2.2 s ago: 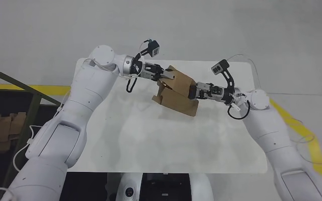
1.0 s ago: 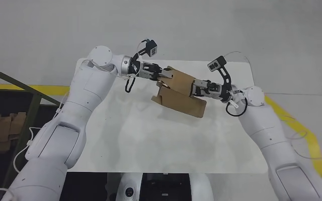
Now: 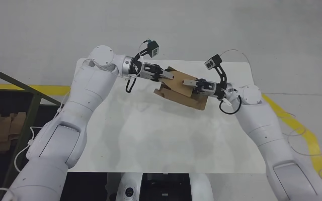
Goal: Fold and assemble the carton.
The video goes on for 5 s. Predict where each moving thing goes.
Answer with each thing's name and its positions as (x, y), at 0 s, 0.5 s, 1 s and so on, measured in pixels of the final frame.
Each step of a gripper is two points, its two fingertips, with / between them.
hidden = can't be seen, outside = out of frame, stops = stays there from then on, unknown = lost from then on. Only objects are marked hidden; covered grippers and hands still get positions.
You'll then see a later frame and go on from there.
brown cardboard carton: (182, 89) (183, 88) (183, 88) (183, 88) (182, 89) (183, 90) (186, 90) (189, 89) (185, 96) (184, 95) (188, 89)
robot's left gripper: (174, 78)/(174, 78) (174, 78)/(174, 78) (170, 80)/(174, 72) (168, 79)/(169, 65) (175, 81)/(178, 67) (179, 82)/(186, 71) (176, 76)/(178, 64) (173, 75)/(176, 62) (173, 73)/(176, 59) (175, 75)/(178, 62) (172, 68)/(176, 58)
robot's right gripper: (183, 81)/(180, 84) (182, 80)/(182, 80) (182, 79)/(182, 79) (181, 79)/(181, 79) (179, 80)/(179, 80) (177, 82)/(177, 82) (185, 79)/(185, 80) (186, 81)/(186, 81) (181, 89)/(181, 89) (176, 90)/(175, 91) (189, 78)/(189, 79)

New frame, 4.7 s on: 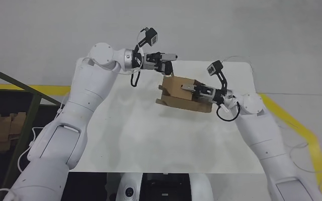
brown cardboard carton: (184, 94) (191, 85) (193, 83) (196, 79) (198, 77) (200, 77) (200, 77) (205, 78) (209, 78) stops
robot's left gripper: (172, 69)/(176, 57) (174, 71)/(178, 61) (177, 77)/(182, 67) (179, 82)/(184, 72) (182, 85)/(187, 75) (180, 86)/(184, 75) (184, 92)/(188, 80) (168, 76)/(163, 59) (162, 90)/(165, 77) (163, 91)/(167, 81) (167, 103)/(174, 93)
robot's right gripper: (181, 86)/(181, 86) (190, 77)/(190, 77) (192, 73)/(192, 73) (195, 68)/(195, 69) (195, 68)/(194, 68) (199, 65)/(199, 66) (195, 67)/(195, 67) (203, 68)/(203, 69) (211, 67)/(211, 67) (212, 66)/(212, 67) (214, 64)/(213, 65)

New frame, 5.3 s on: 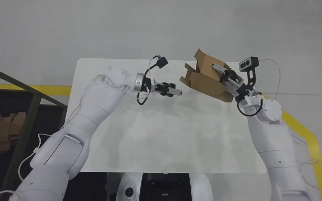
brown cardboard carton: (210, 77) (208, 78) (208, 77) (208, 77) (206, 77) (206, 78) (206, 79) (205, 81) (205, 82) (201, 80) (202, 80)
robot's left gripper: (175, 91)/(181, 94) (174, 77)/(176, 96) (174, 76)/(176, 95) (176, 82)/(179, 104) (185, 83)/(187, 108) (188, 81)/(190, 107) (189, 80)/(190, 108) (188, 78)/(188, 109) (189, 78)/(188, 110) (187, 76)/(188, 107) (189, 76)/(189, 107)
robot's right gripper: (212, 64)/(212, 64) (209, 66)/(209, 67) (210, 65)/(210, 66) (210, 65)/(210, 65) (207, 66)/(206, 66) (205, 69)/(205, 69) (205, 70)/(205, 70) (204, 70)/(204, 70) (202, 71)/(202, 71) (201, 73)/(201, 73) (202, 75)/(202, 75)

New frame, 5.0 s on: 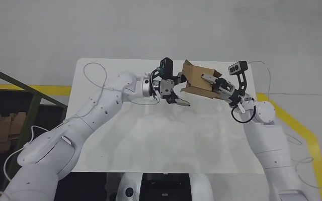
brown cardboard carton: (202, 80) (202, 80) (202, 82) (204, 82) (205, 82) (206, 81) (205, 82) (205, 82) (205, 82) (206, 82) (202, 90)
robot's left gripper: (189, 76)/(189, 107) (189, 75)/(189, 104) (191, 79)/(192, 95) (188, 76)/(189, 94) (188, 76)/(189, 89) (190, 77)/(190, 87) (187, 75)/(188, 83) (190, 75)/(191, 83) (191, 74)/(192, 83) (185, 65)/(187, 78) (167, 51)/(173, 69)
robot's right gripper: (202, 75)/(202, 75) (203, 74)/(203, 74) (202, 74)/(202, 74) (204, 75)/(204, 75) (204, 76)/(204, 76) (205, 76)/(205, 76) (205, 76)/(205, 76) (204, 77)/(204, 77) (203, 77)/(203, 77) (206, 76)/(205, 76) (203, 83)/(203, 83)

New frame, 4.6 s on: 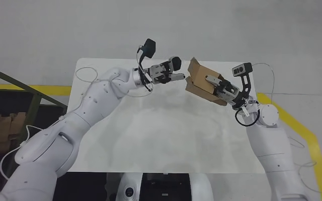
brown cardboard carton: (206, 82) (201, 92) (197, 96) (198, 95) (198, 93) (198, 92) (199, 91) (199, 91) (198, 88) (198, 86) (198, 86)
robot's left gripper: (181, 61)/(184, 78) (166, 51)/(173, 65) (173, 60)/(183, 69) (178, 68)/(186, 78) (178, 72)/(184, 84) (182, 73)/(188, 86) (183, 71)/(189, 86) (179, 67)/(184, 79) (175, 75)/(180, 89) (178, 73)/(185, 85) (180, 74)/(188, 85)
robot's right gripper: (206, 76)/(206, 76) (201, 87)/(200, 87) (196, 93)/(196, 93) (197, 89)/(197, 89) (197, 87)/(197, 87) (197, 87)/(197, 87) (196, 87)/(196, 87) (200, 84)/(200, 85) (204, 78)/(203, 79) (198, 80)/(198, 80) (196, 80)/(196, 80)

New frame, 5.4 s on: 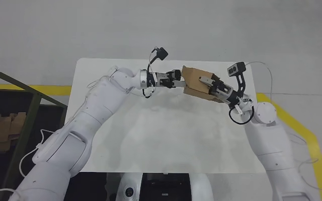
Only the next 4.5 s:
robot's left gripper: (181, 76)/(187, 85) (171, 69)/(177, 77) (166, 65)/(179, 73) (164, 68)/(180, 73) (168, 67)/(182, 71) (171, 71)/(183, 73) (169, 69)/(180, 69) (172, 72)/(182, 73) (173, 76)/(184, 77) (175, 79)/(186, 81)
robot's right gripper: (199, 78)/(199, 78) (201, 74)/(201, 74) (193, 78)/(193, 78) (193, 80)/(193, 80) (194, 78)/(194, 79) (194, 77)/(194, 77) (196, 77)/(196, 77) stops

